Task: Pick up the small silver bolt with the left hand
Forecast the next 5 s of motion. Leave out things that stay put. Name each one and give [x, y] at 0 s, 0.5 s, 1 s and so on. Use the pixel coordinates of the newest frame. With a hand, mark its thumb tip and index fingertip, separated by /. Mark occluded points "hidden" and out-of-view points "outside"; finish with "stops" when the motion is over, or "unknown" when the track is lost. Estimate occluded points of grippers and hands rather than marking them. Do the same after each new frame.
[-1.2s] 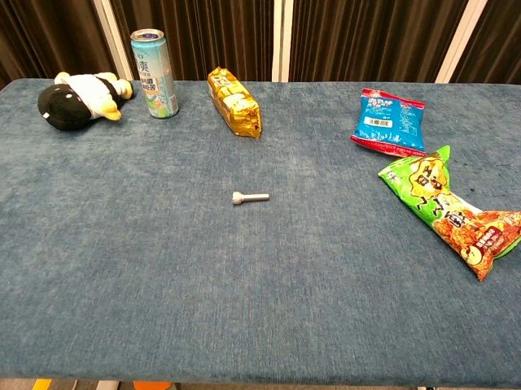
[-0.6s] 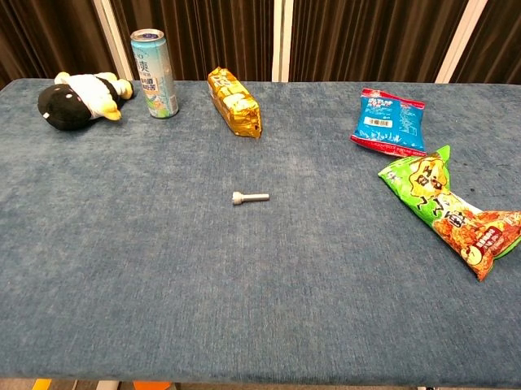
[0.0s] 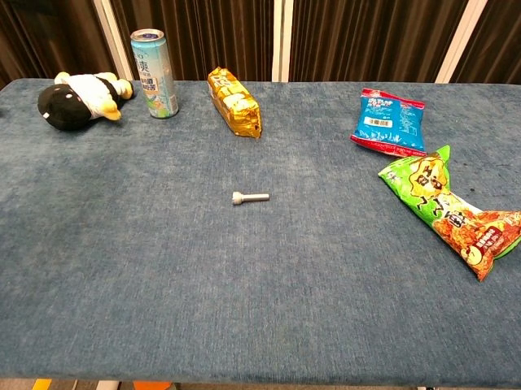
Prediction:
small silver bolt: [250, 197] [250, 197] [250, 197] [250, 198] [250, 204] [249, 206] [250, 206] [253, 198] [247, 191] [237, 187] [230, 186]
five-fingered robot hand: outside [171, 148]/[202, 106] [215, 182]/[236, 160] [230, 206]/[250, 186] [242, 223]/[263, 205] [253, 224]/[266, 208] [259, 219]/[264, 209] [263, 203]/[266, 195] [256, 189]/[258, 182] [244, 182]/[246, 176] [231, 181]/[235, 175]

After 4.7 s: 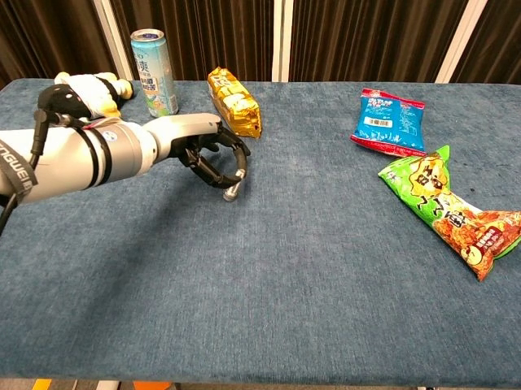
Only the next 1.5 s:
five-fingered robot hand: [239, 180]/[242, 174] [225, 181]/[231, 176] [230, 177]/[248, 156] [108, 97]/[129, 42]

